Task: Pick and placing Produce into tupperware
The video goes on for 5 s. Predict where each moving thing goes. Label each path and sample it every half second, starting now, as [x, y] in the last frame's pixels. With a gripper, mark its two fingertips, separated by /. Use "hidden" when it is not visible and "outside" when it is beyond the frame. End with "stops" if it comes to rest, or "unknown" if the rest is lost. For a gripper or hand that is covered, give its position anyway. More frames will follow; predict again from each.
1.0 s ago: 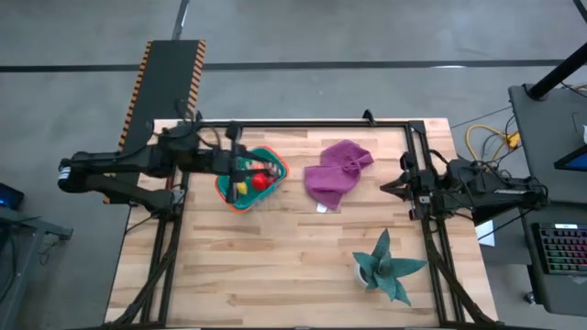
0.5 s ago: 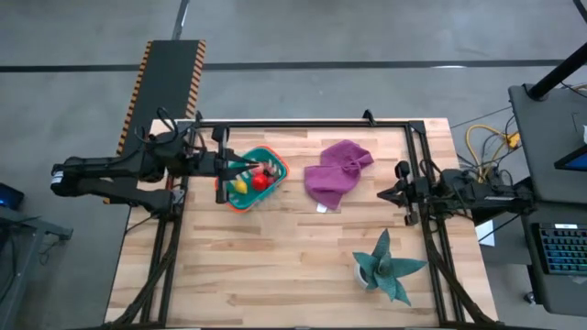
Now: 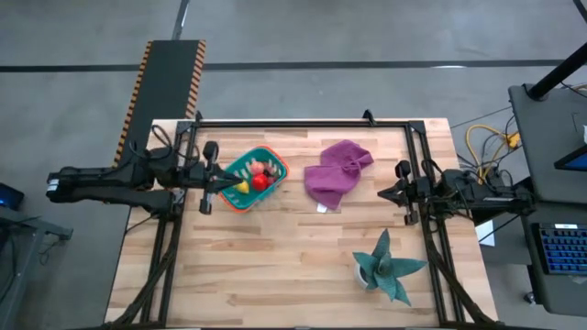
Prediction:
robot's left gripper: [241, 177]/[241, 177] [224, 188]/[224, 188] [224, 194]/[224, 194] [232, 196]/[232, 196] stops

